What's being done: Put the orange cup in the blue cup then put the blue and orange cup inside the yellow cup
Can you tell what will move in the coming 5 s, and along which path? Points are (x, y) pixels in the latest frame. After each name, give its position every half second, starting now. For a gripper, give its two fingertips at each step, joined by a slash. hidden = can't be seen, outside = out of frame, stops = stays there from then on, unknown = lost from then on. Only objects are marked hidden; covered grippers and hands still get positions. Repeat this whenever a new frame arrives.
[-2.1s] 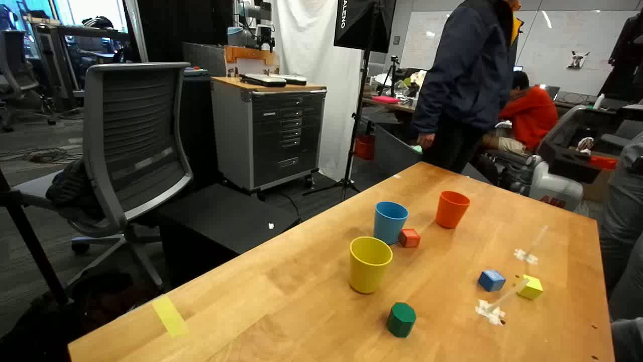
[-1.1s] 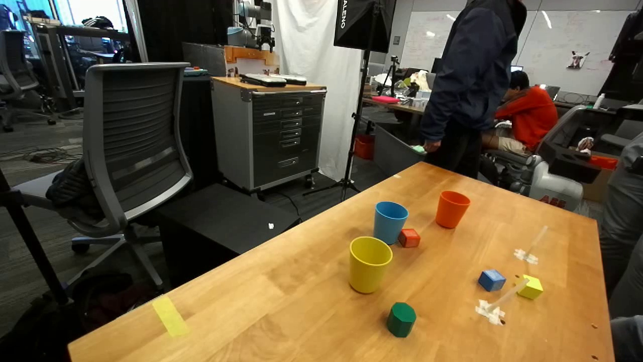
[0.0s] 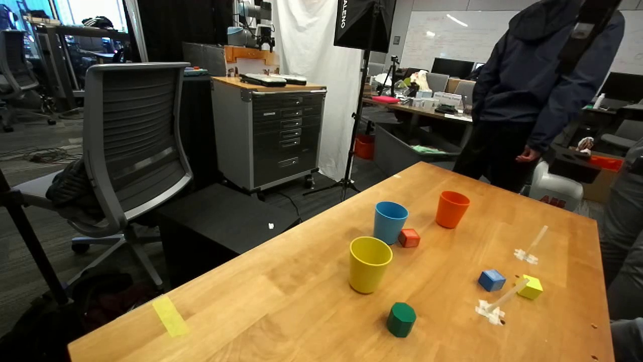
orange cup: (452, 209) (452, 209) (452, 209) (452, 209) (452, 209) (452, 209) (452, 209) (452, 209) (452, 209) (451, 206) (449, 189)
gripper: (563, 75)/(567, 62) (505, 87)/(492, 77) (472, 114)/(453, 110) (465, 139)/(445, 136) (460, 163)/(439, 161) (457, 186)/(437, 186) (457, 198)/(437, 200) (455, 202)/(437, 204) (448, 207)/(443, 208) (447, 202)/(446, 202) (446, 182)/(444, 182)

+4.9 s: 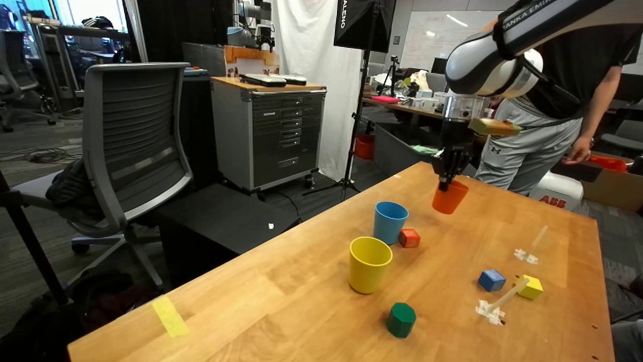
orange cup: (449, 196) (449, 168) (441, 163) (426, 175) (412, 186) (403, 192) (393, 197) (393, 206) (393, 212) stops
gripper: (446, 190)/(445, 191) (447, 160)/(445, 160) (444, 152)/(443, 152) (425, 169)/(424, 170) (411, 185)/(411, 186) (397, 184)/(396, 185) (391, 192)/(390, 193) (391, 202)/(390, 203) (391, 209)/(390, 210) (395, 205)/(382, 212) (399, 194)/(379, 204)

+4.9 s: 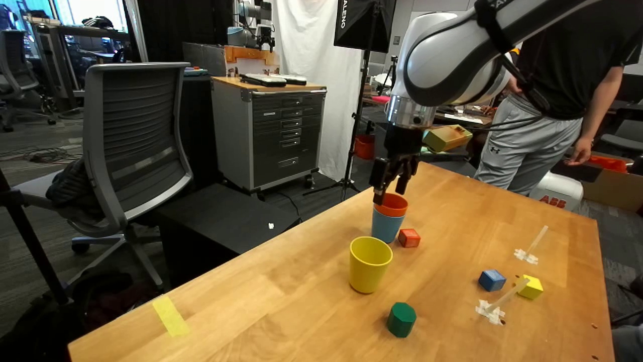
orange cup: (389, 214) (389, 214) (389, 214) (393, 215) (392, 214) (391, 214) (393, 214) (403, 211) (412, 201) (397, 206) (379, 222)
blue cup: (387, 222) (387, 222) (387, 222) (391, 222) (390, 221) (389, 221) (391, 222) (400, 219) (408, 210) (392, 216) (376, 233)
gripper: (399, 194)/(379, 204) (399, 194)/(380, 204) (399, 204)/(379, 215) (391, 224)/(376, 234) (381, 229)/(378, 231) (380, 227)/(379, 229) (384, 227)/(382, 229) (394, 219)/(393, 221) (403, 208)/(402, 211) (387, 216)/(386, 219) (371, 238)/(369, 241)

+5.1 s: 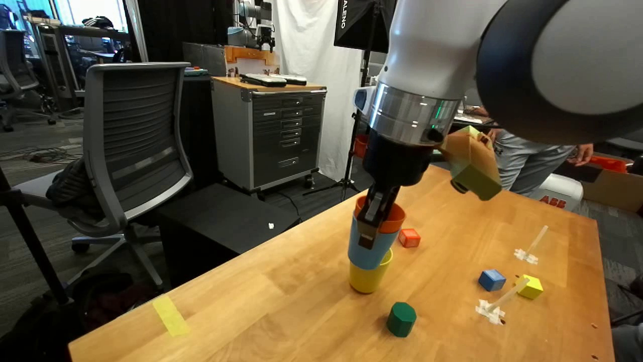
orange cup: (375, 227) (371, 229) (368, 230) (372, 236) (379, 246) (381, 251) stops
blue cup: (372, 238) (369, 239) (366, 240) (370, 246) (377, 256) stops
gripper: (367, 241)/(365, 245) (348, 242)/(346, 245) (355, 238)/(353, 241) (363, 247)/(361, 251) (370, 258)/(369, 262) (375, 257)/(367, 270) (381, 240)/(364, 272) (402, 226)/(389, 265) (456, 243)/(459, 293) (486, 250)/(495, 304) (486, 251)/(496, 304)

